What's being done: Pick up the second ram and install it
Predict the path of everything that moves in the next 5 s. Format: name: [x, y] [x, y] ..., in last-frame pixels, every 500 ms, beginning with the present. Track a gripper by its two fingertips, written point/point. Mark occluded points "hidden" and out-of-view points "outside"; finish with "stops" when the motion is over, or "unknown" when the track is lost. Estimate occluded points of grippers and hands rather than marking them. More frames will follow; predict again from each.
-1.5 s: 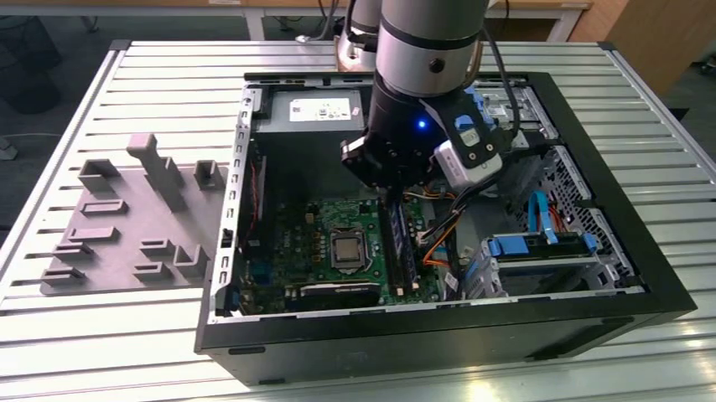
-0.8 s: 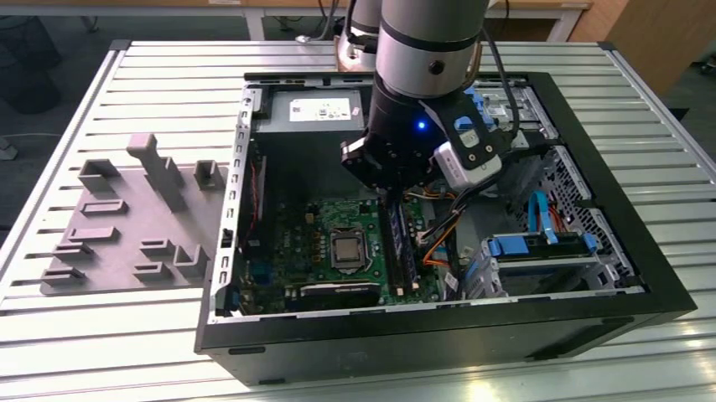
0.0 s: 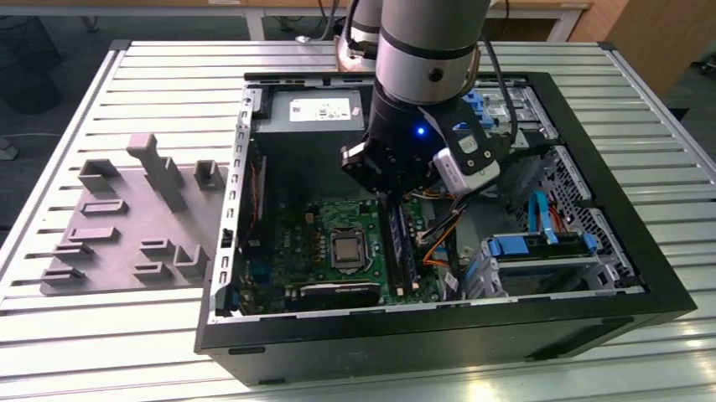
gripper: [393, 209]/[390, 209] [393, 213]/[389, 213] [393, 217]/[390, 217] [393, 218]/[390, 218] [396, 219]/[393, 220] [395, 224]/[392, 224] [394, 228]/[391, 228] stops

